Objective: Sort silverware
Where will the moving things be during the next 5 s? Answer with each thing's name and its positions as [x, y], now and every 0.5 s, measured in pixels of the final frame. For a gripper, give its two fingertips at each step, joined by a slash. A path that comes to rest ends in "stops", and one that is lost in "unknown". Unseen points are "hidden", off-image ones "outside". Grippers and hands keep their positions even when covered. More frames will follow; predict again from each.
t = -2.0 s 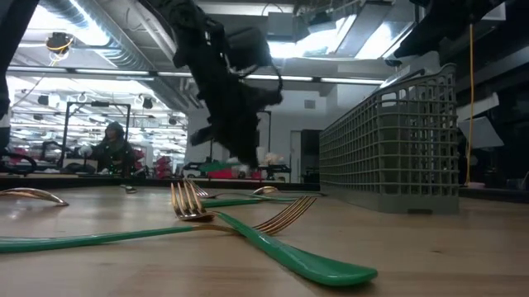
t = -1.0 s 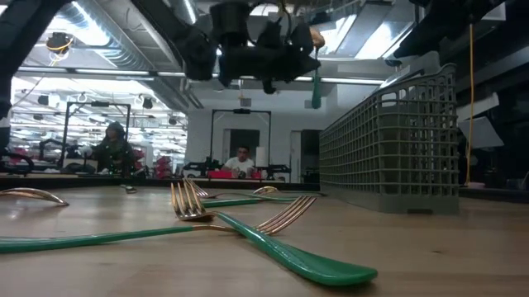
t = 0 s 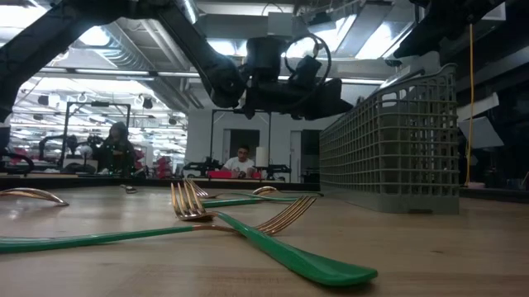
green-handled copper fork: [236, 196] [236, 196] [236, 196] [236, 196] [236, 196] [236, 196] [236, 196] [236, 196] [238, 178] [242, 136] [246, 93]
robot's left gripper: [351, 109]/[354, 108] [346, 89]/[351, 86] [294, 126]/[298, 124] [248, 149]/[248, 148] [177, 163]/[180, 164] [162, 163]/[166, 163] [175, 186]/[182, 182] [183, 183]/[190, 180] [189, 197]/[196, 194] [210, 186]/[211, 186] [244, 98]/[244, 98]

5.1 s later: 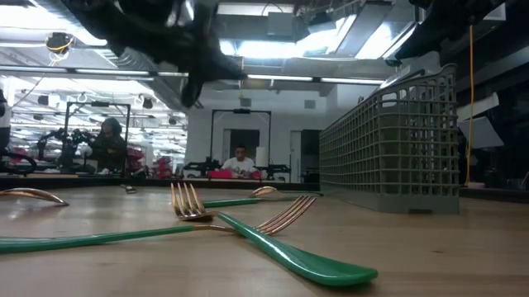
green-handled copper fork: [246, 84] [273, 95] [300, 105] [327, 116] [334, 129] [337, 134] stops
green-handled copper spoon: [23, 196] [23, 196] [23, 196] [23, 196] [23, 196] [23, 196] [23, 196] [23, 196] [23, 196] [23, 196] [111, 134]
robot's left gripper: [247, 75]/[247, 75] [277, 36]/[277, 36] [293, 52]/[293, 52] [305, 72]/[306, 73] [292, 59]/[297, 58] [161, 71]/[168, 60] [50, 103]/[51, 93] outside outside outside [139, 122]/[139, 122]

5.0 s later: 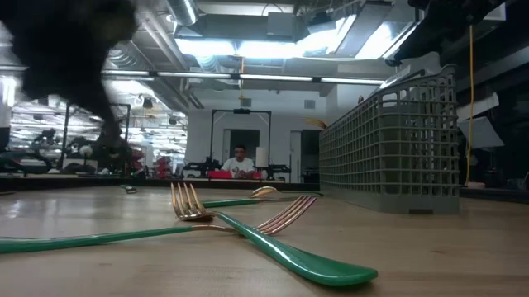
green-handled copper spoon: [111, 134] [301, 38] [323, 47] [332, 71] [335, 102] [337, 120] [342, 129] [346, 138] stops
robot's left gripper: [139, 122]/[139, 122] [312, 21]/[313, 21] [337, 43]/[337, 43] [331, 63]/[331, 63] [338, 91]/[339, 91] [340, 103]/[344, 103] [347, 96]/[354, 95] [358, 60]/[367, 58] [387, 12]/[398, 7] outside outside
robot's right gripper: [402, 51]/[398, 59] [403, 51]/[399, 60] [408, 48]/[403, 58] [422, 30]/[413, 44] outside outside outside outside outside outside outside

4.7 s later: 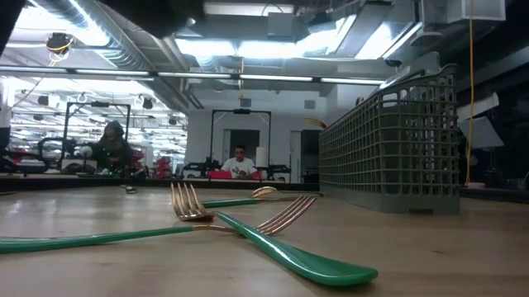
green-handled copper knife: hidden hidden hidden hidden [522, 261] [492, 245] [455, 225] [452, 221] [449, 216] [446, 212] [446, 212]
robot's left gripper: outside outside [474, 34]/outside [473, 41]/[514, 2] [473, 40]/[512, 3] [473, 40]/[511, 5] [398, 159]/[418, 155] [374, 184]/[389, 186] [379, 195]/[395, 194] [369, 205]/[382, 207] [371, 202]/[385, 203]
robot's right gripper: outside outside outside outside outside [499, 253]/[479, 249] [432, 230]/[422, 228] [426, 217]/[415, 217] [427, 216]/[415, 216] [422, 213]/[411, 213] [422, 212]/[411, 212]

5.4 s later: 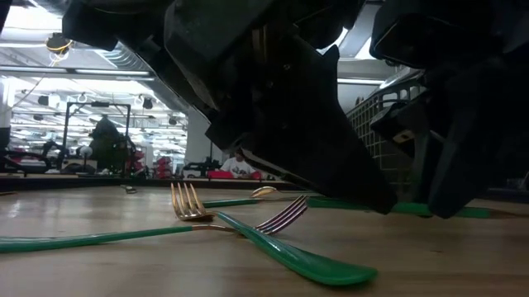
green-handled copper knife: [446, 210] [447, 210] [448, 210] [449, 211] [453, 212] [453, 212] [455, 211] [459, 212] [459, 212] [461, 212] [467, 211]
green-handled copper fork: [150, 232] [150, 232] [150, 232] [150, 232] [150, 232] [150, 232] [150, 225] [149, 210] [149, 210] [156, 206] [175, 204]
robot's left gripper: [373, 201]/[387, 201] [377, 197]/[390, 199] [370, 195]/[395, 196] [372, 202]/[401, 201] [374, 194]/[393, 206] [365, 203]/[380, 218] [368, 205]/[383, 219] [370, 229]/[376, 237] [371, 229]/[377, 236] [374, 229]/[382, 234] [379, 232]/[389, 234]
robot's right gripper: [422, 211]/[411, 212] [423, 211]/[412, 211] [425, 211]/[413, 212] [430, 213]/[418, 213] [435, 213]/[423, 215] [434, 213]/[423, 215] [434, 213]/[423, 215] [434, 212]/[423, 214] [434, 212]/[423, 214] [434, 212]/[423, 214] [465, 215]/[450, 218]

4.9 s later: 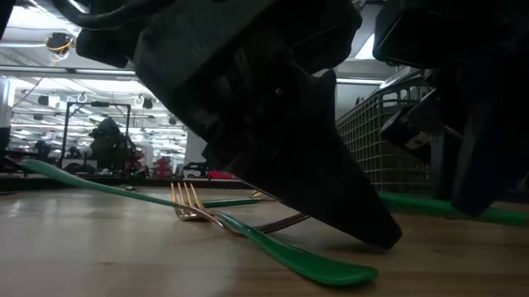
green-handled copper knife: [466, 211] [469, 210] [472, 208] [474, 206] [476, 206] [478, 205] [479, 202] [481, 199] [483, 196] [485, 155] [460, 79]
green-handled copper fork: [172, 203] [185, 208] [180, 208] [178, 210] [181, 209] [183, 209] [180, 210] [178, 211] [175, 212] [169, 223] [167, 226]
robot's left gripper: [378, 232]/[389, 235] [380, 230]/[391, 231] [378, 229]/[389, 231] [380, 227]/[392, 228] [380, 227]/[393, 227] [380, 229]/[395, 227] [382, 232]/[400, 224] [385, 231]/[402, 223] [393, 224]/[410, 214] [401, 188]/[418, 175] [365, 155]/[376, 142]
robot's right gripper: [451, 214]/[438, 216] [471, 209]/[454, 213] [489, 204]/[442, 216] outside/[512, 195] outside outside outside outside outside outside outside

